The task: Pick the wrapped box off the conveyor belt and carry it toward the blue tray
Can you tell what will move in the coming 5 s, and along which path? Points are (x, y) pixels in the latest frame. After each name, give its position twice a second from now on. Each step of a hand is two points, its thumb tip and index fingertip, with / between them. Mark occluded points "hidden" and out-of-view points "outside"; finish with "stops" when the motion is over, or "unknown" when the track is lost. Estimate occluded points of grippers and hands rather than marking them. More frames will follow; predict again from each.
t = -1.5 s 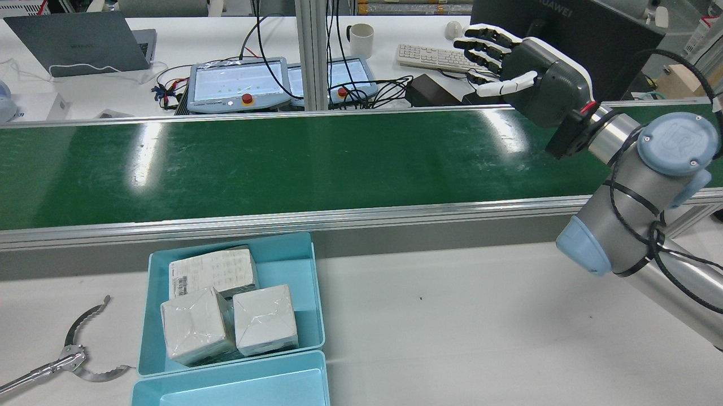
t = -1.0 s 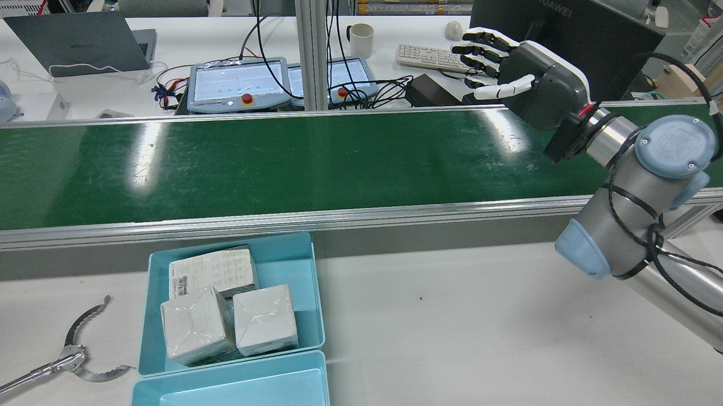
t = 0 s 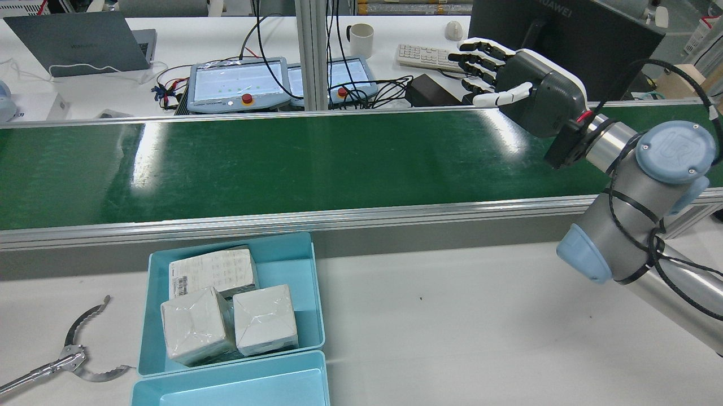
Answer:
tall plastic-wrapped white box: hidden hidden hidden hidden (1, 165) (3, 161) (6, 153) (13, 147) (24, 144) (39, 143) (54, 142)
black and white robot hand: (473, 101)/(448, 56) (473, 101)/(449, 57) (473, 101)/(450, 58) (472, 101)/(450, 59) (466, 101)/(445, 61) (476, 106)/(451, 59) (495, 102)/(465, 62) (499, 97)/(465, 59) stops

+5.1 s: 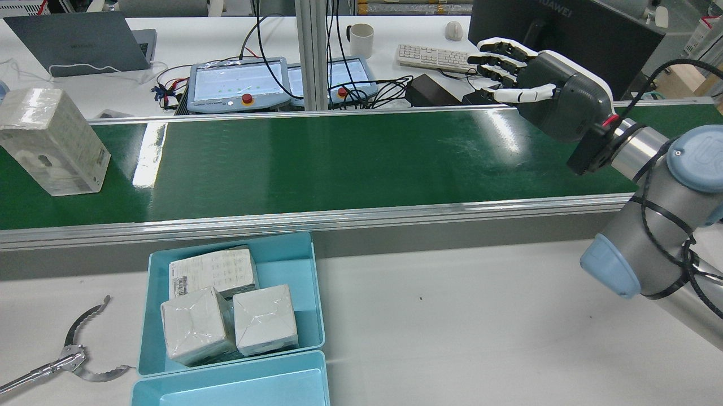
tall plastic-wrapped white box: (56, 142) (78, 141) (98, 140) (112, 139) (133, 138) (151, 137) (168, 136) (189, 136) (211, 134) (229, 134) (247, 133)
black and white robot hand: (495, 96)/(468, 60) (497, 94)/(470, 57) (500, 92)/(473, 53) (502, 86)/(475, 48) (504, 87)/(479, 47) (501, 89)/(478, 49) (497, 91)/(468, 54) (494, 93)/(464, 56) stops

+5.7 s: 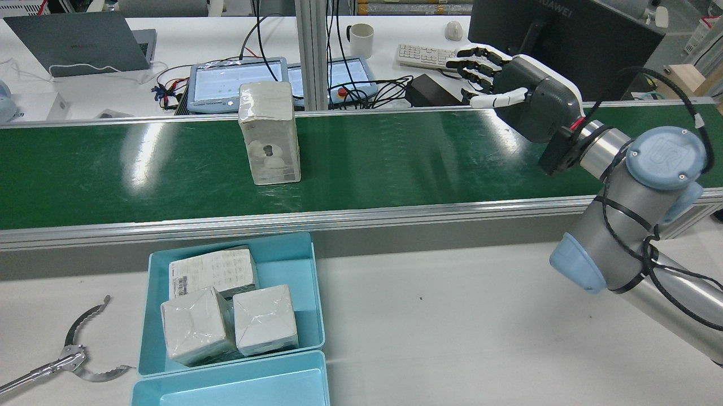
tall plastic-wrapped white box: (269, 132) (283, 132) (296, 131) (324, 130) (341, 130) (361, 129) (382, 128) (402, 128) (409, 129) (411, 131) (373, 151)
black and white robot hand: (471, 101)/(446, 63) (454, 106)/(430, 66) (451, 108)/(426, 70) (442, 115)/(421, 76) (434, 126)/(413, 82) (427, 129)/(407, 84) (421, 130)/(403, 85) (416, 132)/(399, 87) (413, 138)/(399, 86) (417, 138)/(397, 80) (417, 135)/(378, 75)

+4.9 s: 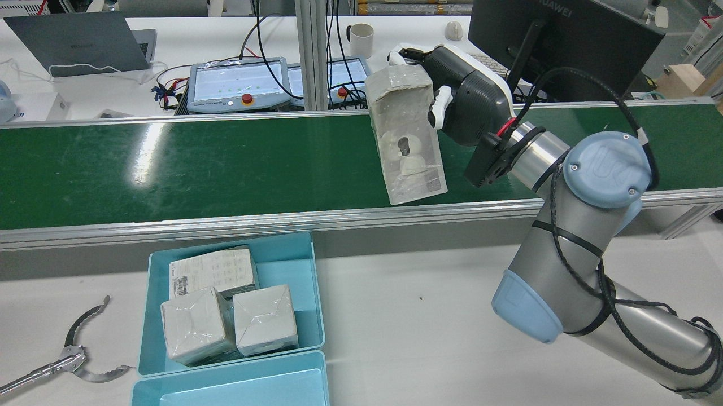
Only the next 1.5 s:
tall plastic-wrapped white box: (406, 133) (270, 209) (135, 285) (47, 334)
black and white robot hand: (434, 124)/(393, 64) (362, 169)/(332, 109) (291, 214)/(270, 154) (245, 244)/(230, 183)

